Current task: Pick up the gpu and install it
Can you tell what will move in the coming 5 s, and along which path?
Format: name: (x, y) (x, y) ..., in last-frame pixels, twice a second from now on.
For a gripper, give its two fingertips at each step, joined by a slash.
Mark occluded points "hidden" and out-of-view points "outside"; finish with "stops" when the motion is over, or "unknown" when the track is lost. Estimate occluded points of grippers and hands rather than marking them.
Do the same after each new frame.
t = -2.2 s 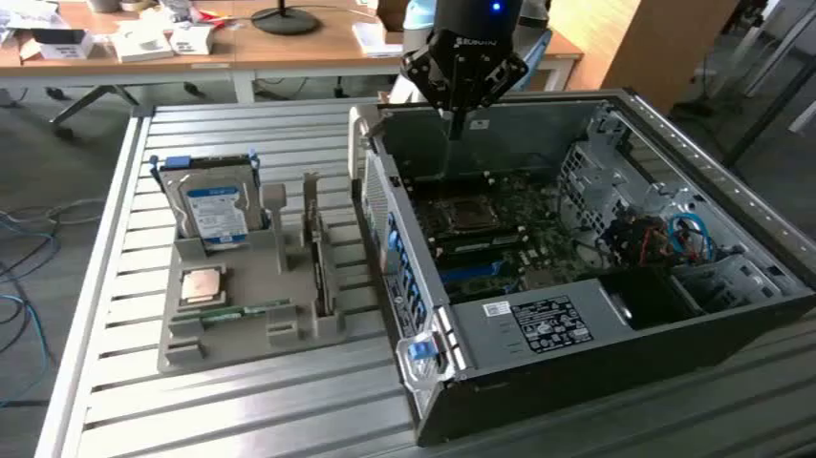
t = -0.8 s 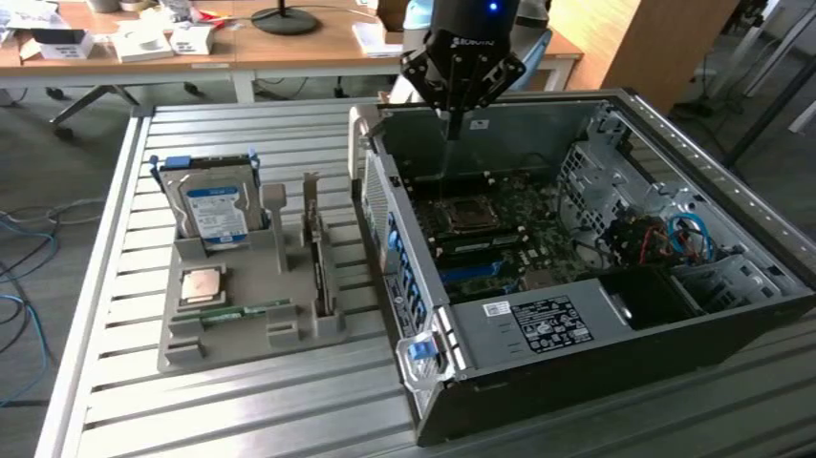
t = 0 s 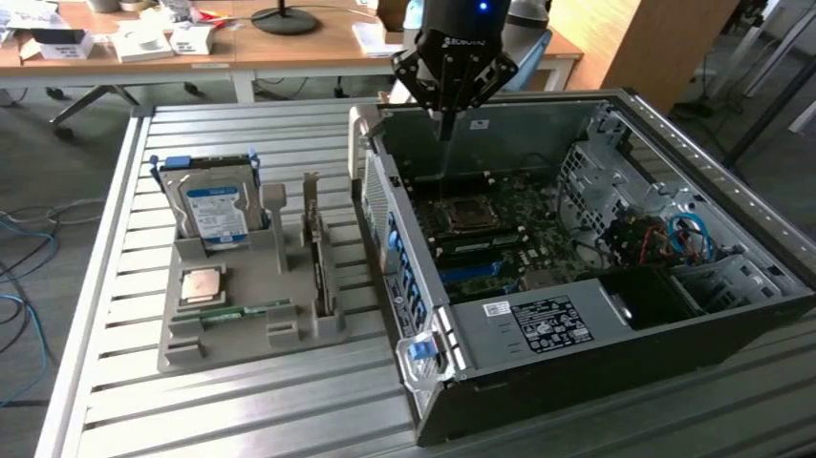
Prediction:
gripper: (441, 134)/(441, 134) (438, 134)/(437, 134) (433, 134)/(433, 134) (429, 135)/(428, 135) (424, 135)/(423, 135) (419, 136)/(418, 136) (414, 136)/(413, 136) (410, 137)/(409, 137) (405, 137)/(405, 137) (401, 137)/(401, 137) (398, 138)/(397, 138)

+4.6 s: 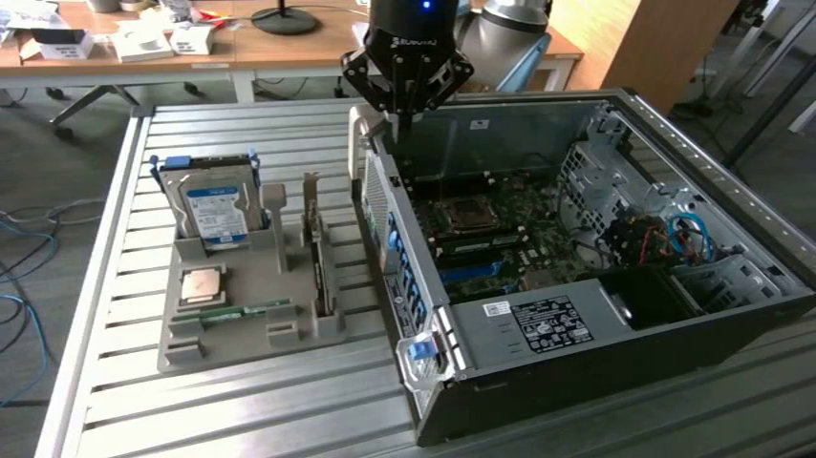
gripper: (400, 137)/(400, 137) (397, 138)/(396, 138) (394, 138)/(393, 138) (390, 138)/(389, 138) (385, 139)/(384, 139) (379, 139)/(378, 139) (372, 140)/(371, 140) (364, 140)/(364, 140) (356, 141)/(355, 141) (347, 142)/(347, 142) (338, 143)/(338, 143)

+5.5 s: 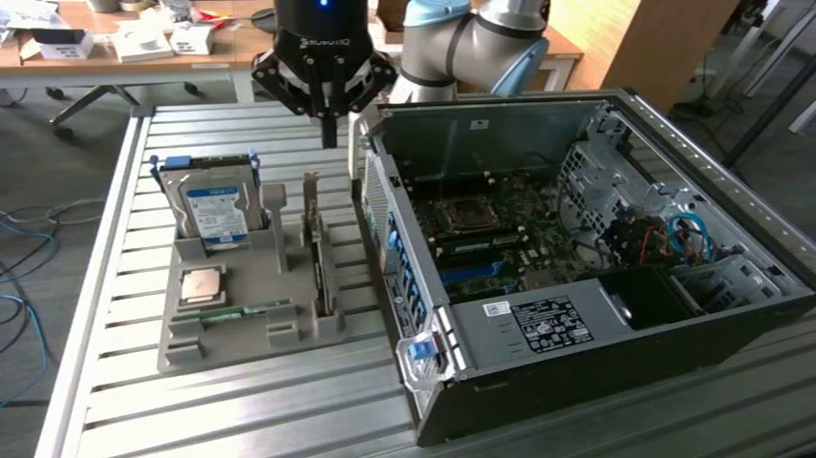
gripper: (329, 143)/(328, 143) (320, 144)/(319, 144) (311, 144)/(311, 144) (310, 144)/(310, 144) (310, 145)/(310, 145) (310, 149)/(310, 149) (310, 153)/(310, 153) (310, 157)/(310, 157) (310, 160)/(310, 160) (311, 164)/(310, 164) (311, 168)/(311, 168)

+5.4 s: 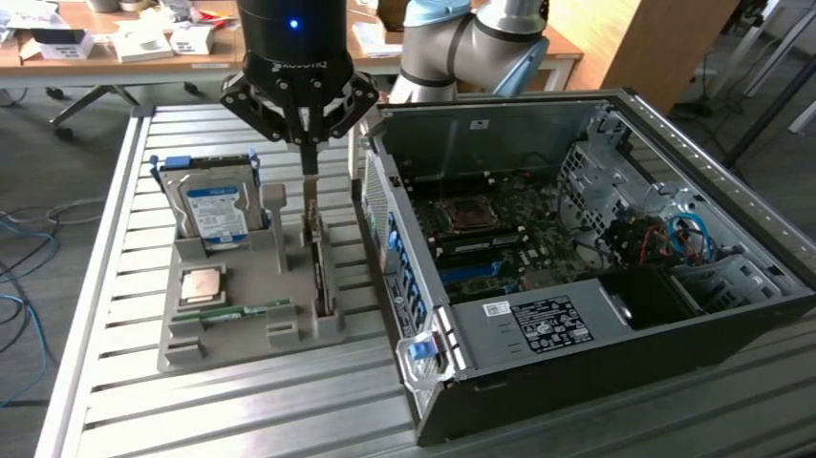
gripper: (311, 170)/(311, 170) (311, 170)/(311, 170) (311, 170)/(311, 170) (313, 170)/(309, 170) (323, 169)/(299, 170) (327, 168)/(294, 170) (327, 170)/(295, 172) (328, 173)/(295, 176) (328, 177)/(296, 179) (328, 181)/(296, 183) (328, 185)/(297, 187)

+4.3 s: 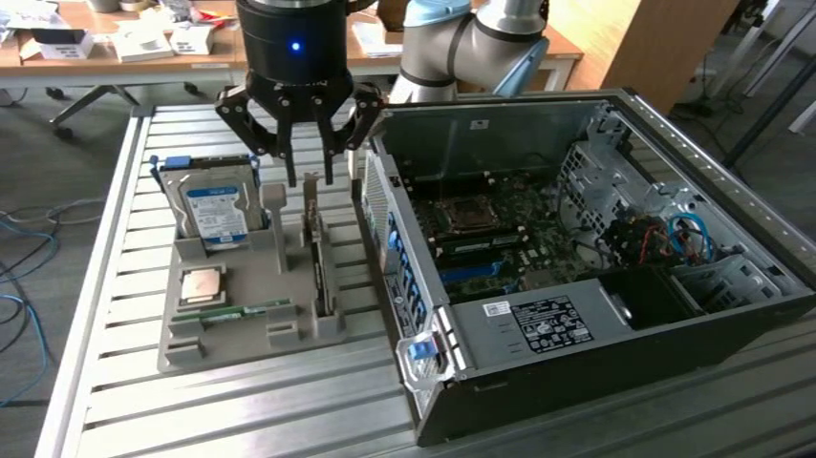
gripper: (328, 179)/(296, 182) (328, 183)/(296, 186) (328, 187)/(297, 189) (328, 190)/(297, 192) (328, 191)/(297, 194) (329, 192)/(298, 194) (329, 194)/(298, 197) (329, 197)/(298, 199) (329, 199)/(298, 202) stops

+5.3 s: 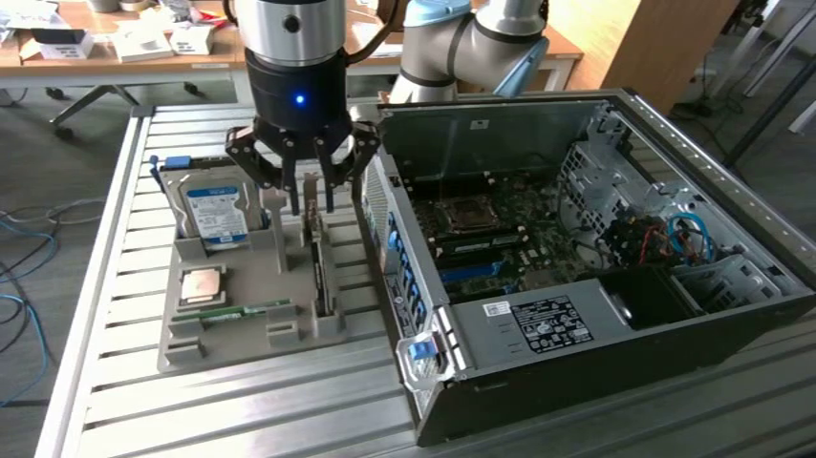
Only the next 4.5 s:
gripper: (329, 208)/(300, 210) (330, 210)/(300, 212) (330, 210)/(300, 212) (333, 209)/(296, 212) (333, 214)/(297, 217) (334, 219)/(298, 222) (334, 223)/(298, 227) (334, 227)/(299, 231) stops

